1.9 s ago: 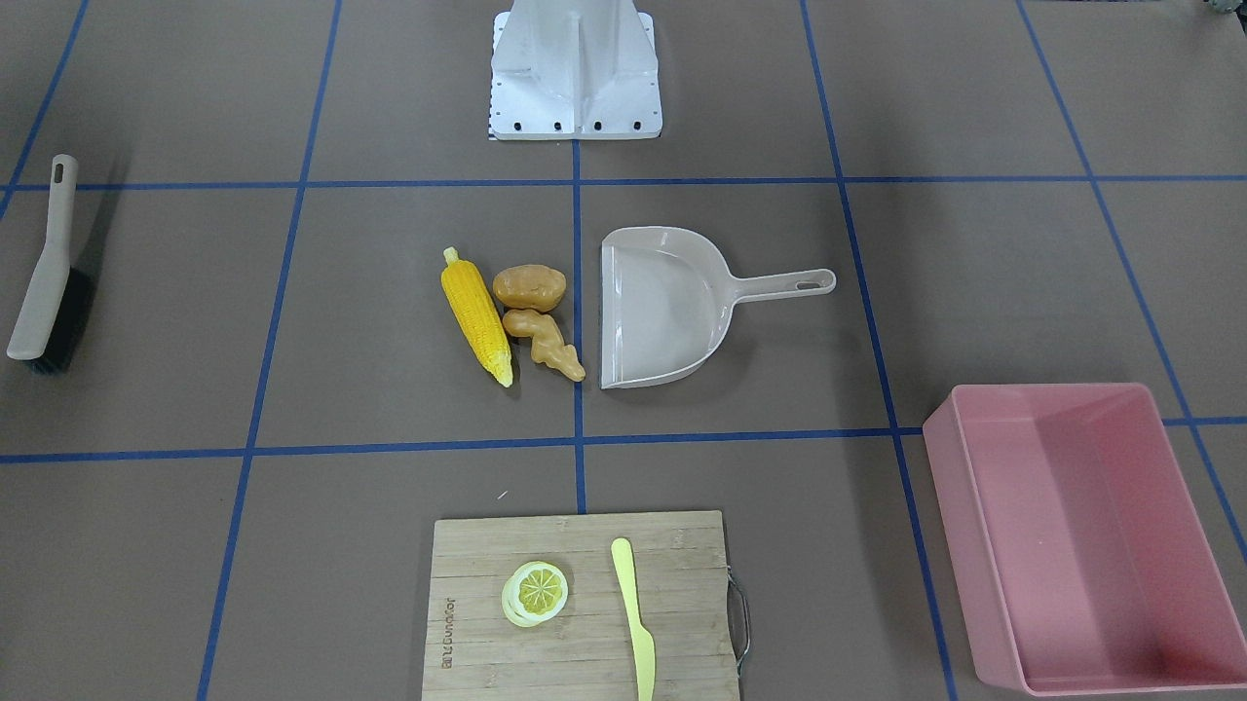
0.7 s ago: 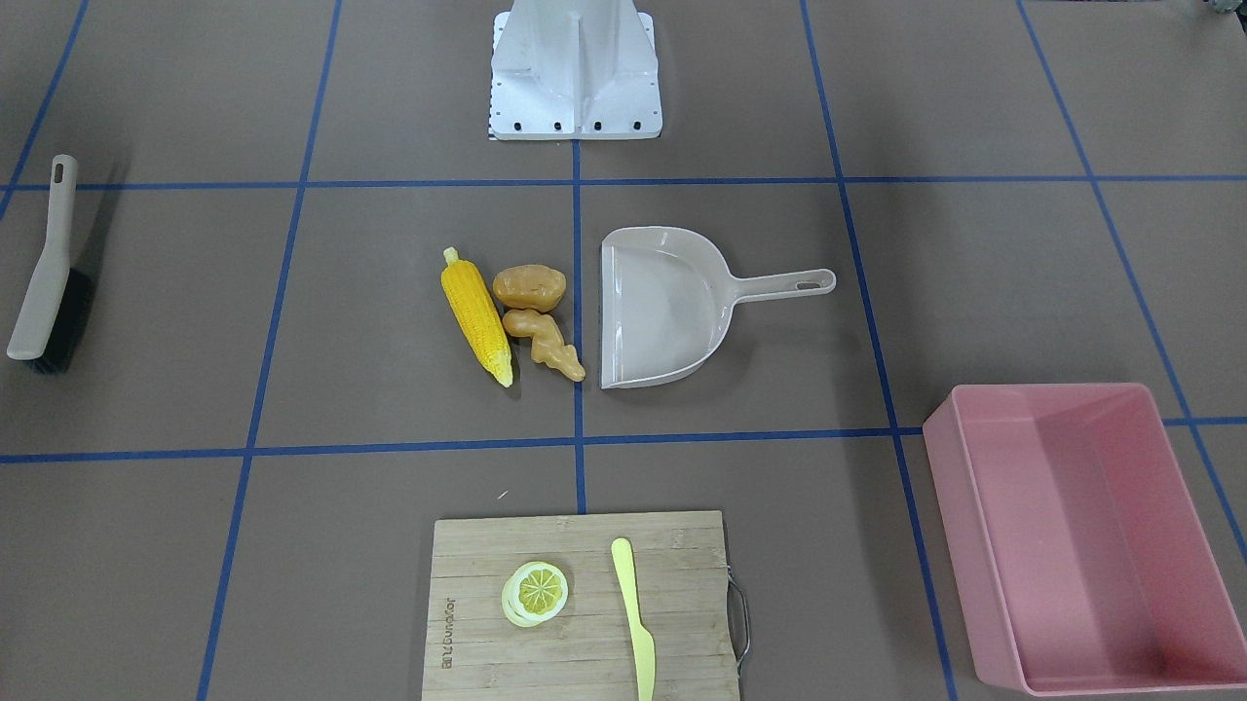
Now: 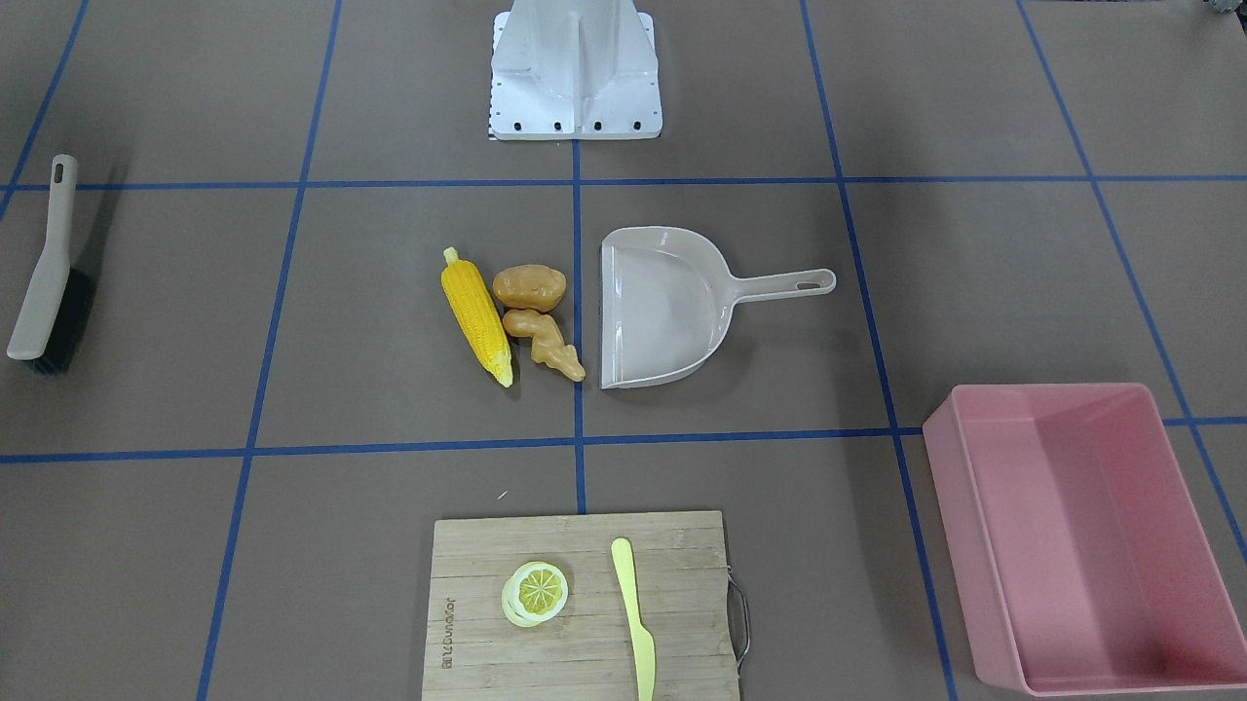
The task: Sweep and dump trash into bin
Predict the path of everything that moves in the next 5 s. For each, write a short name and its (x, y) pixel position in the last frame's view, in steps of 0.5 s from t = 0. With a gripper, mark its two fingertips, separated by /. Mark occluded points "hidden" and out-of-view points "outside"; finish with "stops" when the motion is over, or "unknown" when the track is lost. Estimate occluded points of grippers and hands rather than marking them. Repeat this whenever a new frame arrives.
robot's left gripper: outside outside (1198, 302)/(1117, 252) (932, 310)/(886, 240) (797, 281)/(773, 208) (792, 287)/(777, 220) (830, 294)/(813, 231) (807, 311)/(785, 250) (777, 315)/(759, 256) stops
robot's right gripper: outside outside outside outside outside outside outside outside (47, 183)/outside (65, 192)/outside (86, 200)/(20, 201)

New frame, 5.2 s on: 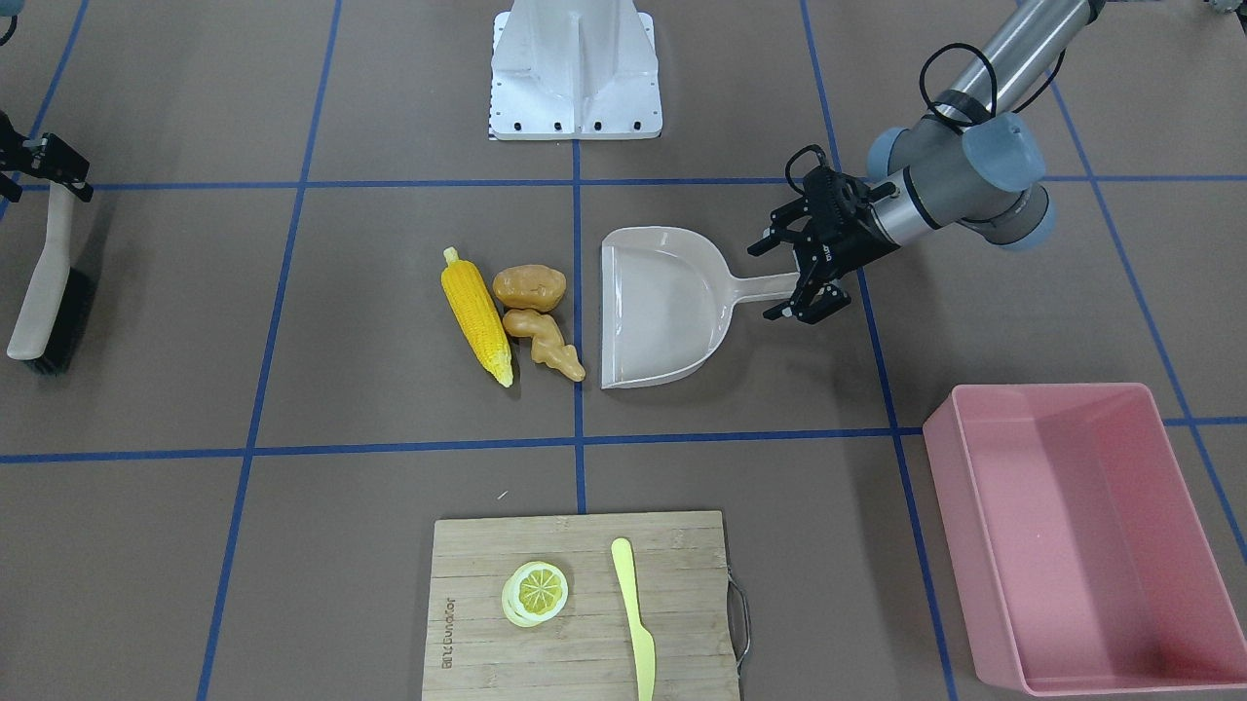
white brush with black bristles: (51, 286) (58, 281) (65, 275) (82, 272) (167, 281) (259, 282) (362, 271) (427, 271) (467, 272) (506, 270) (545, 269)
yellow corn cob: (477, 317) (477, 317) (477, 317) (477, 317) (477, 317) (477, 317) (477, 317) (479, 317) (507, 316) (542, 315) (577, 314)
brown potato: (528, 286) (528, 286) (528, 286) (528, 286) (528, 286) (528, 286) (528, 286) (528, 286) (554, 284) (588, 280) (622, 277)
ginger root: (544, 343) (544, 343) (544, 343) (544, 343) (544, 343) (544, 343) (544, 343) (544, 343) (563, 346) (588, 351) (613, 356)
robot's left gripper: (766, 313)/(751, 256) (749, 310)/(737, 253) (736, 309)/(725, 253) (742, 306)/(731, 250) (747, 306)/(733, 249) (745, 307)/(729, 249) (743, 313)/(726, 256) stops
robot's right gripper: (92, 200)/(27, 201) (100, 202)/(44, 204) (89, 203)/(67, 204) (108, 183)/(89, 185) (173, 185)/(154, 187) (304, 198)/(285, 198) (394, 185)/(375, 186) (435, 183)/(416, 184) (477, 178)/(458, 179) (516, 182)/(497, 183) (554, 179)/(535, 180)

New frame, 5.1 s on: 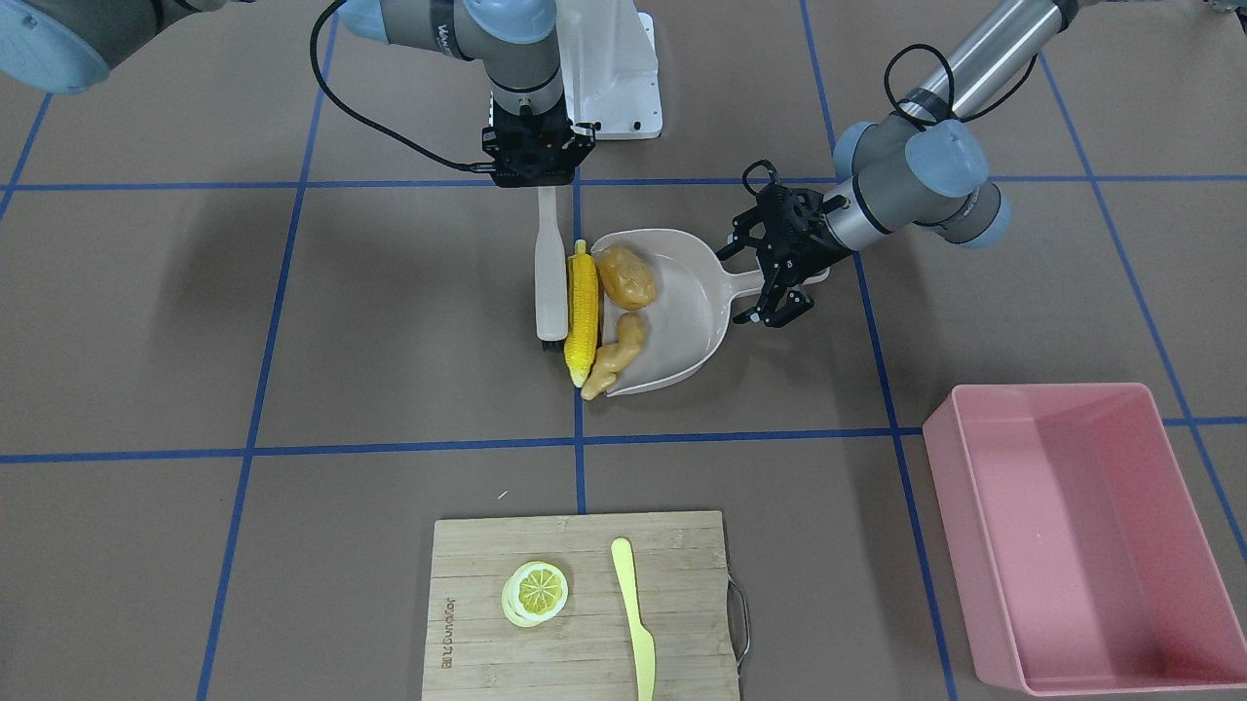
white dustpan: (672, 306) (671, 307) (670, 308) (670, 308) (670, 308) (668, 307) (663, 305) (659, 304) (696, 327) (744, 356) (794, 379)
white brush with black bristles: (549, 269) (587, 269) (601, 266) (605, 263) (567, 263) (426, 274) (281, 290) (135, 306) (86, 309) (64, 308) (46, 307)
yellow corn cob: (581, 313) (630, 307) (639, 307) (640, 307) (634, 306) (631, 306) (626, 306) (622, 306) (661, 331) (711, 363) (766, 393)
brown potato: (625, 276) (656, 268) (661, 267) (662, 267) (661, 267) (657, 266) (653, 265) (648, 263) (678, 283) (718, 308) (764, 333)
ginger root: (616, 356) (678, 336) (688, 333) (688, 333) (688, 333) (686, 332) (682, 330) (679, 328) (722, 345) (778, 369) (832, 386)
robot's left gripper: (737, 318)/(719, 261) (736, 319)/(718, 262) (736, 319)/(718, 262) (736, 319)/(718, 262) (735, 319)/(717, 262) (736, 319)/(718, 262) (732, 317)/(717, 268) (720, 302)/(714, 281) (721, 289)/(714, 268) (780, 314)/(767, 294) (869, 347)/(847, 327)
robot's right gripper: (558, 179)/(540, 180) (595, 181)/(577, 182) (608, 174)/(589, 176) (612, 171)/(593, 172) (569, 169)/(549, 171) (446, 172)/(425, 173) (294, 190)/(271, 189) (166, 211)/(144, 209) (114, 204)/(93, 203) (96, 205)/(75, 205) (81, 216)/(60, 216)

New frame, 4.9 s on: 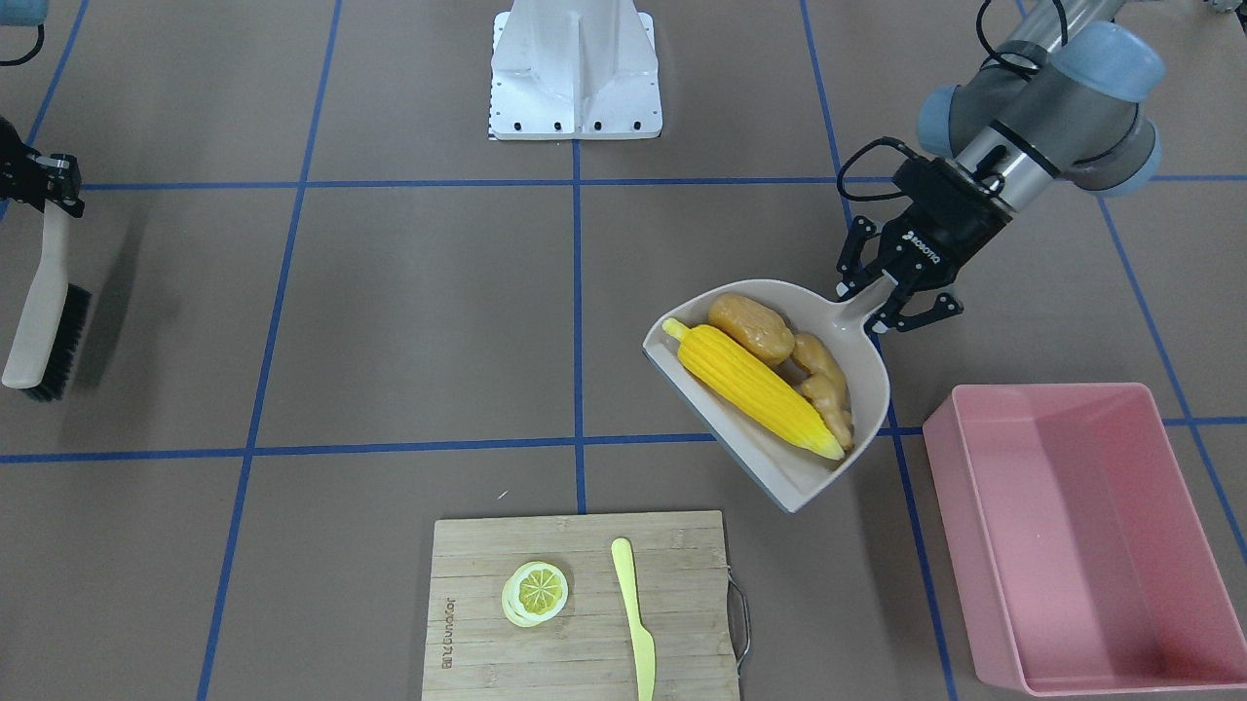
white dustpan: (783, 380) (840, 377) (897, 374) (951, 369) (990, 342) (982, 330) (971, 319) (923, 303) (810, 279) (737, 258) (688, 238)
yellow corn cob: (752, 389) (826, 409) (901, 429) (957, 450) (874, 487) (848, 436) (824, 382) (809, 348) stops
brown potato: (750, 329) (822, 350) (895, 371) (965, 400) (1017, 493) (1025, 539) (1031, 583) (1034, 611) stops
ginger root: (824, 388) (869, 377) (913, 367) (960, 367) (1022, 448) (1044, 468) (1063, 485) (1075, 497) stops
robot's left gripper: (851, 341)/(831, 321) (908, 345)/(884, 329) (957, 326)/(938, 315) (948, 294)/(942, 289) (987, 263)/(988, 260) (1005, 253)/(1007, 250) (994, 238)/(994, 231) (940, 231)/(931, 216) (851, 227)/(836, 205) (789, 229)/(775, 204) (744, 221)/(737, 198)
robot's right gripper: (85, 215)/(63, 215) (70, 211)/(49, 212) (66, 211)/(46, 212) (67, 212)/(47, 213) (69, 212)/(49, 213) (71, 211)/(51, 213) (76, 210)/(46, 212) (90, 201)/(22, 206) (65, 196)/outside outside outside

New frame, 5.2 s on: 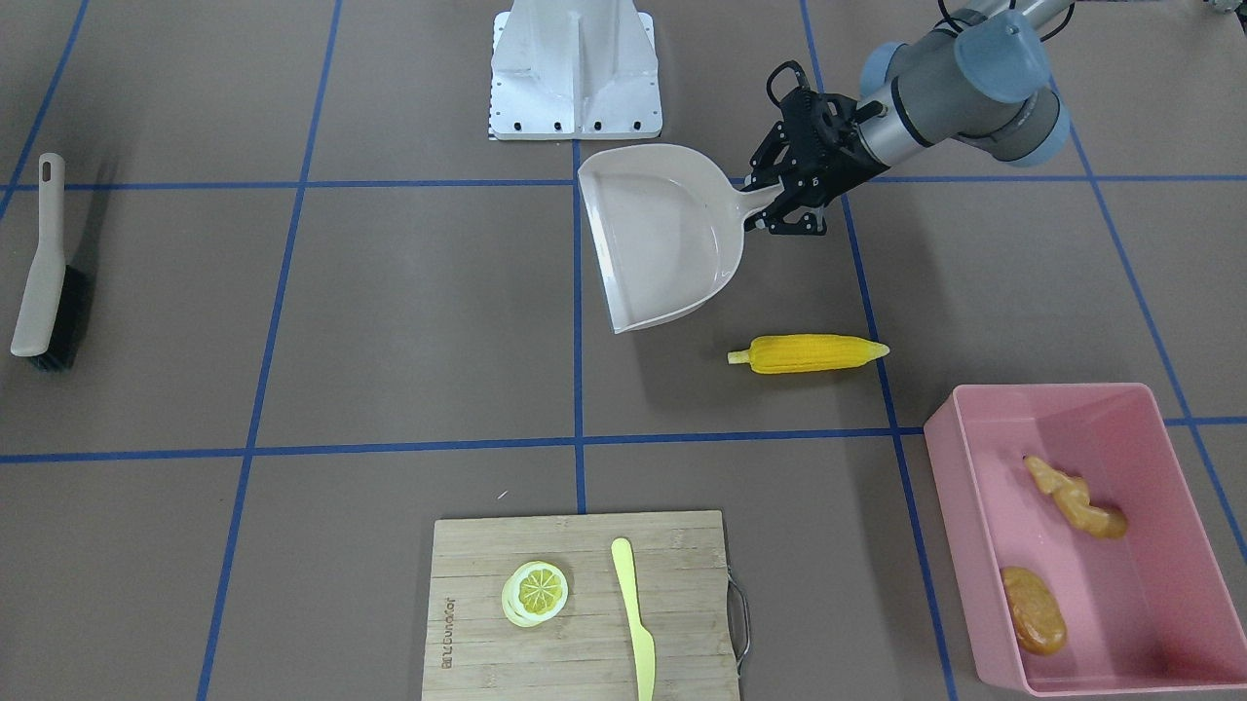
white dustpan: (668, 230) (687, 273) (682, 276) stops
robot's left gripper: (741, 228)/(735, 206) (753, 273)/(749, 253) (746, 280)/(744, 260) (740, 277)/(737, 257) (743, 286)/(733, 231) (784, 268)/(767, 209) (974, 324)/(918, 265) (1150, 316)/(1072, 267) outside/(1183, 241) outside outside

